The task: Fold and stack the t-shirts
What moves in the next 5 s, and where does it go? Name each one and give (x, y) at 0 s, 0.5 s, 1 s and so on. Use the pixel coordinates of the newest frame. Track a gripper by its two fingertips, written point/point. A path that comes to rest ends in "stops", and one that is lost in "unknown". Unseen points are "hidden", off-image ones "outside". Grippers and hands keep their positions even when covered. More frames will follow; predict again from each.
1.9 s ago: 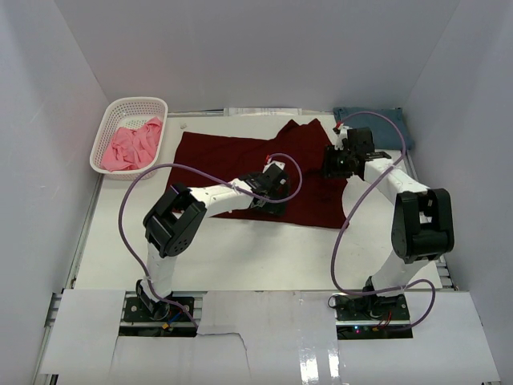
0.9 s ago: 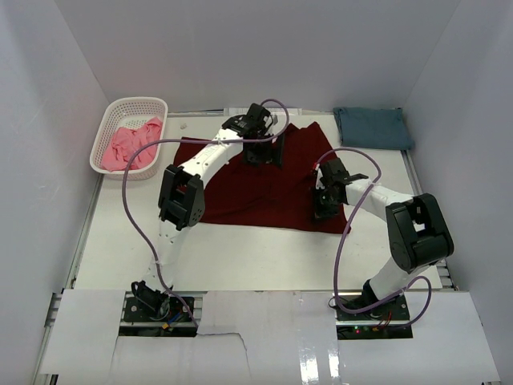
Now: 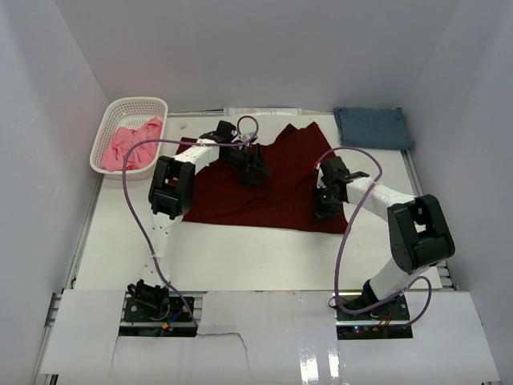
robot's left gripper: (262, 184)/(272, 176) (265, 179)/(274, 170) (263, 185)/(274, 175) (270, 190)/(279, 178) (276, 183)/(282, 173) (278, 180)/(283, 171) (276, 188)/(282, 177) (280, 181)/(285, 170) (281, 175)/(286, 164) (278, 169)/(282, 159) (278, 170)/(280, 165)
robot's right gripper: (315, 219)/(316, 219) (297, 195)/(302, 194) (292, 200)/(299, 199) stops

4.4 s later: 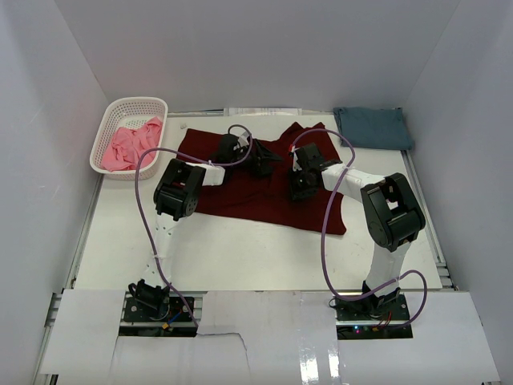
robot's left gripper: (279, 170)/(282, 160) (278, 169)/(280, 165) (276, 166)/(278, 161) (263, 146)/(267, 140) (228, 138)/(240, 136) (243, 190)/(255, 193) (288, 201)/(300, 207) (288, 216)/(300, 222) stops
robot's right gripper: (291, 199)/(297, 197) (291, 199)/(297, 197) (291, 199)/(297, 197) (291, 199)/(298, 197) (293, 182)/(301, 180) (299, 172)/(307, 171) (300, 175)/(308, 174) (298, 173)/(306, 172) (296, 171)/(304, 170) (291, 165)/(299, 164) (291, 152)/(298, 151)

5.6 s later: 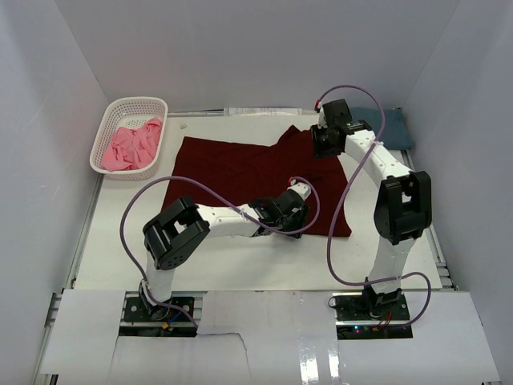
dark red t-shirt: (264, 183) (263, 189) (263, 192) (264, 192) (264, 191) (264, 191) (266, 193) (268, 197) stops
robot's left gripper: (291, 228)/(303, 233) (286, 230)/(299, 236) (292, 230)/(305, 236) (294, 229)/(307, 236) (295, 229)/(308, 235) (296, 230)/(309, 236) (300, 233)/(314, 240) (262, 158)/(282, 159) (201, 149)/(221, 146) (202, 145)/(221, 142) (202, 149)/(221, 147)
robot's right gripper: (314, 157)/(323, 156) (315, 173)/(323, 172) (311, 181)/(318, 180) (312, 184)/(316, 184) (312, 179)/(312, 179) (307, 176)/(307, 176) (308, 165)/(314, 164) (321, 147)/(322, 147) (312, 144)/(322, 144) (300, 137)/(309, 137) (295, 140)/(302, 140)

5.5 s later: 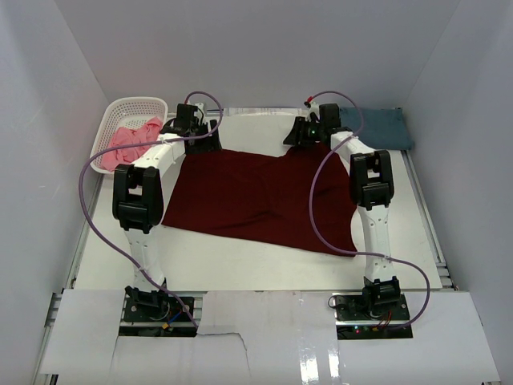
robot's left gripper: (202, 151)/(221, 148) (210, 150)/(228, 148) (237, 134)/(252, 133) (245, 155)/(260, 155) (245, 165)/(261, 165) (244, 163)/(260, 163) (203, 151)/(221, 145) (193, 143)/(212, 137) (190, 148)/(208, 142) (188, 148)/(207, 142) (187, 144)/(205, 138)
robot's right gripper: (284, 142)/(291, 143) (292, 146)/(301, 145) (295, 141)/(304, 139) (287, 146)/(295, 145) (266, 149)/(271, 150) (283, 129)/(290, 129) (303, 126)/(313, 126) (303, 136)/(313, 135) (305, 135)/(316, 134) (310, 134)/(310, 134) (310, 135)/(310, 135)

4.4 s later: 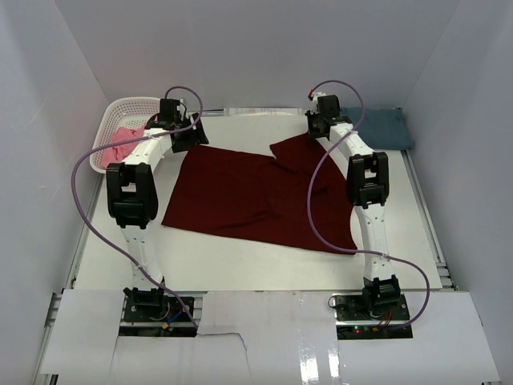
robot's left gripper: (188, 148)/(207, 142) (187, 146)/(205, 140) (189, 146)/(204, 141) (187, 144)/(202, 140) (190, 141)/(198, 139) (188, 142)/(200, 139) (187, 148)/(194, 146) (190, 144)/(190, 144) (188, 137)/(188, 137) (184, 141)/(184, 141) (183, 144)/(183, 144)
robot's right gripper: (309, 134)/(310, 134) (310, 134)/(310, 134) (313, 126)/(313, 126) (316, 126)/(316, 126) (322, 121)/(322, 121) (322, 121)/(322, 121) (320, 123)/(320, 123) (320, 123)/(320, 123) (326, 119)/(326, 119) (339, 125)/(339, 125) (338, 132)/(338, 132)

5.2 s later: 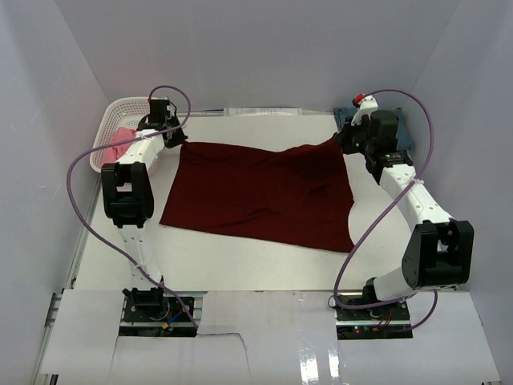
dark red t-shirt: (264, 194) (263, 194) (261, 199) (257, 202) (257, 205) stops
robot's left gripper: (183, 141)/(183, 141) (182, 138)/(182, 138) (183, 148)/(183, 148) (177, 145)/(177, 145) (175, 151)/(175, 151) (174, 160)/(174, 160) (171, 163)/(171, 163) (165, 195)/(180, 184) (159, 169)/(174, 157) (172, 182)/(183, 171) (176, 185)/(184, 175)
robot's right gripper: (336, 137)/(336, 137) (337, 140)/(337, 140) (339, 154)/(339, 154) (335, 176)/(335, 176) (334, 186)/(334, 186) (331, 202)/(331, 202) (326, 218)/(327, 218) (321, 219)/(334, 217) (302, 203)/(313, 202) (273, 192)/(282, 190) (263, 197)/(272, 195)

